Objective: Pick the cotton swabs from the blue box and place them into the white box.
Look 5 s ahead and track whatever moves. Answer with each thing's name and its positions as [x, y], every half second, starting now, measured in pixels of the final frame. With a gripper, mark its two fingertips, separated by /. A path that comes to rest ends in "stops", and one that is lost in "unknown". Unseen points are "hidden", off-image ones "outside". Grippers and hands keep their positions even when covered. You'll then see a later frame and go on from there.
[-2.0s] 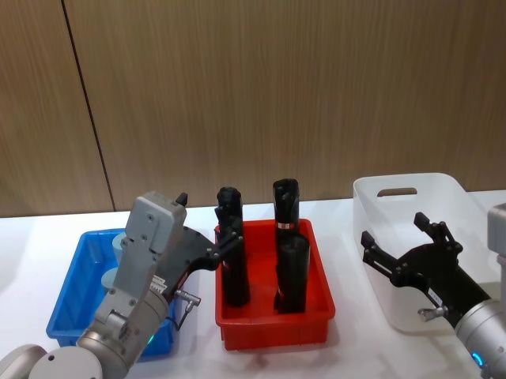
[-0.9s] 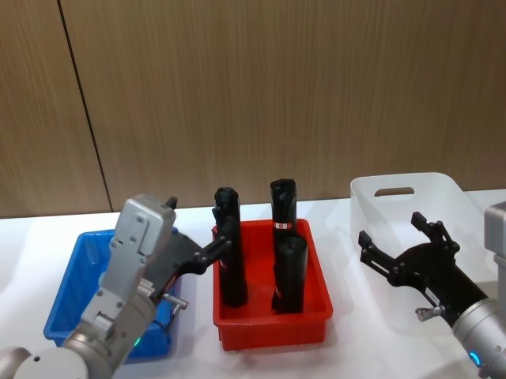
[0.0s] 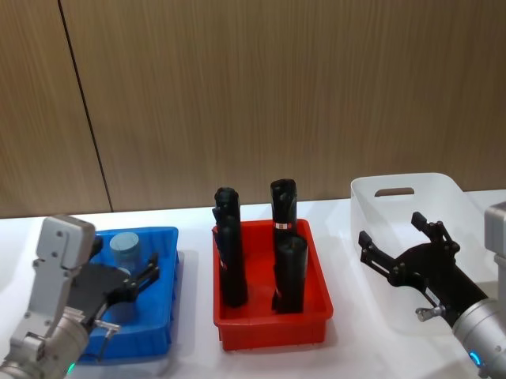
cotton swab jar with blue lid: [119, 295] [119, 295] [119, 295] [119, 295] [119, 295] [119, 295] [119, 295] [119, 292] [121, 283] [132, 265] [142, 246]
robot's left gripper: [102, 245]/[154, 260] [80, 268]/[130, 278] [70, 278]/[118, 286] [73, 285]/[118, 289] [82, 285]/[124, 288] [86, 283]/[128, 287] [93, 283]/[133, 288] [102, 283]/[134, 287] [101, 271]/[129, 276] [97, 246]/[127, 255] [117, 224]/[147, 239]

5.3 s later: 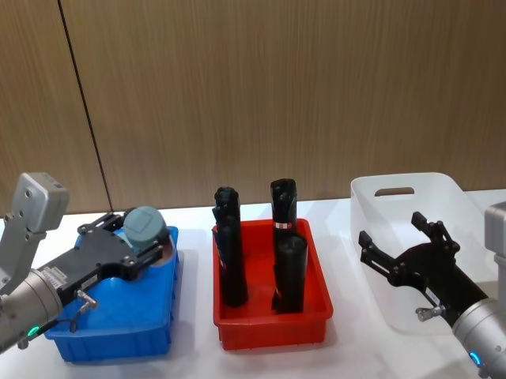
cotton swab jar with blue lid: [149, 235] [181, 242] [209, 260] [211, 267] stops
robot's left gripper: [136, 218]/[164, 238] [170, 221]/[194, 246] [199, 237]/[216, 266] [203, 242]/[219, 272] stops
robot's right gripper: [363, 233]/[414, 215] [363, 233]/[414, 215] [363, 233]/[414, 215] [363, 233]/[414, 215] [360, 235]/[410, 215] [340, 248]/[385, 220] [317, 272]/[354, 235] [286, 299]/[313, 252] [257, 306]/[280, 258] [238, 303]/[260, 256] [219, 303]/[241, 256]

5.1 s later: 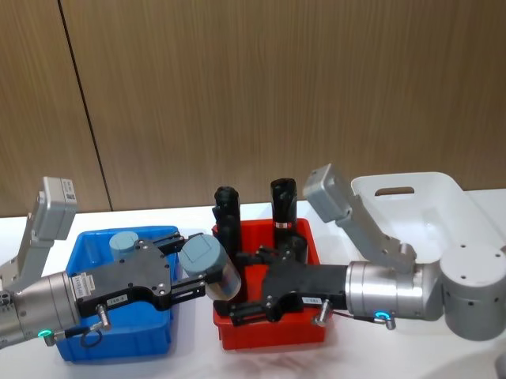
cotton swab jar with blue lid: [210, 268] [209, 268] [209, 268] [208, 268] [222, 261] [258, 240] [295, 220] [360, 179] [410, 168] [403, 224] [399, 258]
robot's right gripper: [217, 304]/[239, 257] [200, 301]/[223, 254] [192, 297]/[213, 255] [192, 294]/[207, 264] [195, 296]/[210, 265] [222, 283]/[237, 253] [281, 238]/[299, 214] [341, 196]/[362, 177] [388, 181]/[411, 168] [398, 192]/[423, 179] [389, 196]/[425, 178]

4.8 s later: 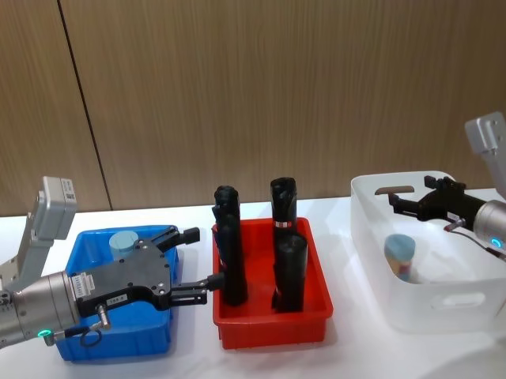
robot's left gripper: [198, 237]/[221, 281] [199, 237]/[223, 280] [203, 231]/[234, 271] [204, 225]/[240, 260] [200, 217]/[243, 249] [194, 210]/[240, 237] [184, 202]/[235, 226] stops
robot's right gripper: [392, 195]/[425, 179] [387, 197]/[423, 179] [378, 207]/[415, 187] [368, 217]/[409, 197] [363, 225]/[407, 205] [362, 231]/[411, 212] [364, 233]/[415, 215] [364, 233]/[415, 215] [363, 233]/[414, 215] [356, 241]/[406, 221] [336, 258]/[381, 234]

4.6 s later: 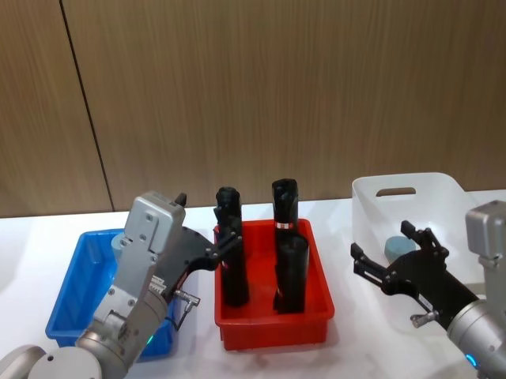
black roll of garbage bags: [291, 273] [291, 273] [291, 273] [291, 273] [291, 273] [291, 269] [291, 260] [290, 251] [316, 202] [366, 158] [402, 149]
robot's right gripper: [353, 245]/[402, 223] [329, 262]/[373, 237] [301, 274]/[341, 246] [285, 274]/[323, 247] [277, 270]/[314, 245] [267, 265]/[301, 243] [269, 255]/[289, 243] [273, 233]/[293, 220] [304, 180]/[325, 169] [356, 135]/[379, 125] [389, 128]/[413, 119]

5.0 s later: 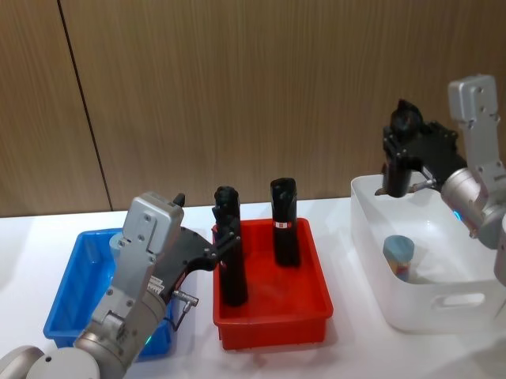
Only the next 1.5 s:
black roll of garbage bags: [402, 149] [417, 196] [425, 229] [422, 241]
robot's right gripper: [389, 128]/[413, 119] [398, 140]/[430, 129] [395, 147]/[441, 131] [395, 148]/[441, 132]

